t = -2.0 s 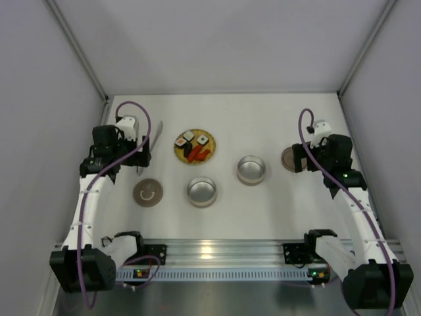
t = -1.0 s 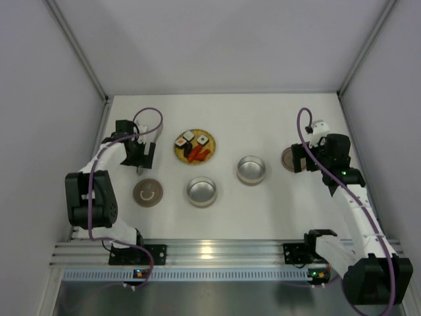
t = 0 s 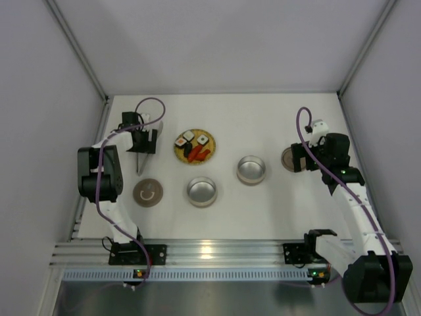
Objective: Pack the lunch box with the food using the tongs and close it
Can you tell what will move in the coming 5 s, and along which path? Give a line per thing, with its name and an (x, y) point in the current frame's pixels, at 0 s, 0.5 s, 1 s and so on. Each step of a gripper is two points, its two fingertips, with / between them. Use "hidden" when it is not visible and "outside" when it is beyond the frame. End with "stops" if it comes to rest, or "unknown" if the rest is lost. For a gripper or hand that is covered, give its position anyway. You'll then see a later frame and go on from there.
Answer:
metal tongs: (146, 144) (142, 143) (139, 136) (144, 135) (145, 129) (152, 134) (156, 139) (157, 141) (157, 142) (157, 142) (157, 146)
robot's left gripper: (137, 151)/(154, 152) (143, 153)/(146, 153) (135, 138)/(143, 139) (139, 137)/(146, 138) (138, 128)/(146, 131) (146, 135)/(151, 141) (151, 141)/(157, 149) (150, 141)/(157, 147) (151, 142)/(158, 148) (152, 144)/(157, 147) (146, 135)/(150, 140)

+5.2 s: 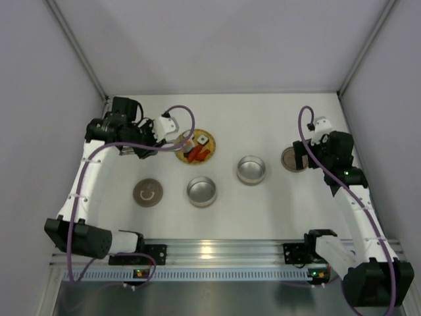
metal tongs: (157, 149) (173, 173) (180, 183) (182, 184) (184, 185) (184, 180) (178, 158) (170, 134) (173, 134) stops
sushi roll with orange centre: (186, 144) hidden hidden hidden hidden hidden (203, 184) stops
robot's left gripper: (153, 146)/(156, 153) (164, 165)/(164, 173) (167, 168)/(165, 176) (173, 173)/(171, 181) (173, 170)/(170, 181) (177, 166)/(174, 178) (166, 137)/(168, 149) (165, 133)/(172, 142) (167, 132)/(174, 140) (168, 133)/(176, 141) (169, 133)/(173, 138)

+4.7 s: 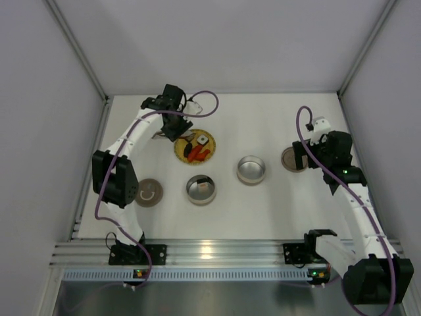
metal tongs: (174, 134) (172, 132) (168, 126) (174, 161) (176, 180) (176, 184) (176, 186) (179, 185) (177, 149) (184, 137) (188, 136)
sushi roll with pale centre: (188, 136) (187, 132) (187, 123) (195, 159) hidden hidden (194, 188) stops
robot's left gripper: (168, 132)/(175, 140) (168, 133)/(173, 138) (163, 122)/(168, 128) (172, 156)/(175, 164) (171, 176)/(173, 184) (172, 176)/(173, 185) (172, 176)/(174, 188) (174, 173)/(176, 187) (171, 143)/(177, 154) (180, 134)/(186, 143) (182, 134)/(189, 142)

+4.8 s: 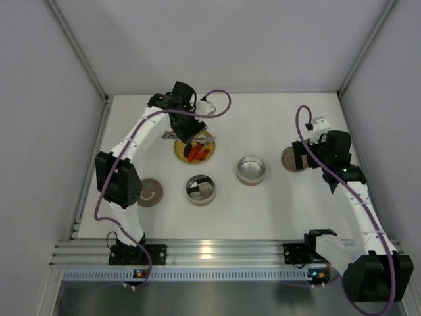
metal tongs: (189, 136) (186, 135) (185, 135) (185, 136) (185, 137) (184, 132) (173, 127) (177, 167) (180, 182) (181, 184) (179, 173)
sushi roll with dark green centre: (203, 140) (203, 140) (203, 140) (202, 139) (202, 138) (200, 130) (194, 119) (200, 165) (203, 183) (204, 185) (205, 187)
robot's left gripper: (183, 133)/(189, 142) (179, 132)/(186, 140) (180, 133)/(187, 141) (180, 134)/(186, 141) (181, 136)/(186, 142) (181, 138)/(186, 143) (171, 121)/(176, 127) (173, 170)/(176, 178) (175, 179)/(177, 187) (176, 181)/(178, 189) (177, 179)/(180, 192)

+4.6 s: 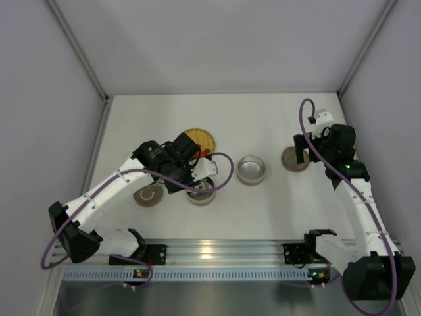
metal tongs: (182, 184) (178, 169) (174, 153) (170, 145) (172, 143) (175, 144) (178, 144) (180, 144) (182, 140) (186, 137) (213, 144)
red sausage: (193, 153) (193, 153) (193, 153) (193, 153) (193, 153) (193, 153) (193, 153) (193, 153) (193, 149) (199, 145) (228, 151)
robot's left gripper: (176, 181)/(179, 190) (177, 179)/(181, 192) (178, 154)/(183, 165) (165, 144)/(172, 151) (167, 142)/(174, 148) (171, 144)/(178, 150) (175, 144)/(181, 150) (175, 145)/(182, 151) (179, 141)/(182, 144) (182, 137)/(185, 139) (210, 144)/(212, 147)

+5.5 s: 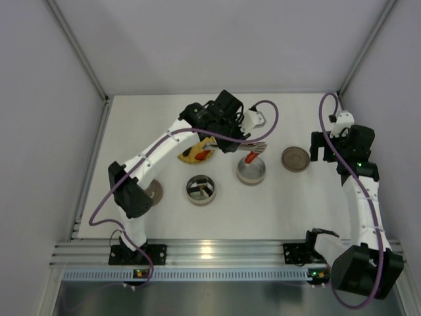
metal tongs: (236, 147) (239, 153) (235, 157) (218, 141) (202, 144) (187, 152) (183, 151) (183, 148) (191, 145) (216, 158) (224, 159)
red sausage: (253, 155) (252, 164) (252, 172) stops
red-orange chicken drumstick: (203, 155) (203, 155) (203, 155) (203, 155) (203, 155) (203, 154) (203, 150) (204, 147) (214, 143) (244, 159) (249, 163)
robot's left gripper: (233, 147)/(235, 150) (235, 154)/(236, 157) (232, 156)/(236, 164) (222, 139)/(227, 147) (174, 148)/(180, 155) (176, 152)/(182, 159) (175, 152)/(181, 158) (178, 152)/(182, 156) (189, 146)/(192, 150) (213, 158)/(216, 164) (220, 158)/(223, 166)

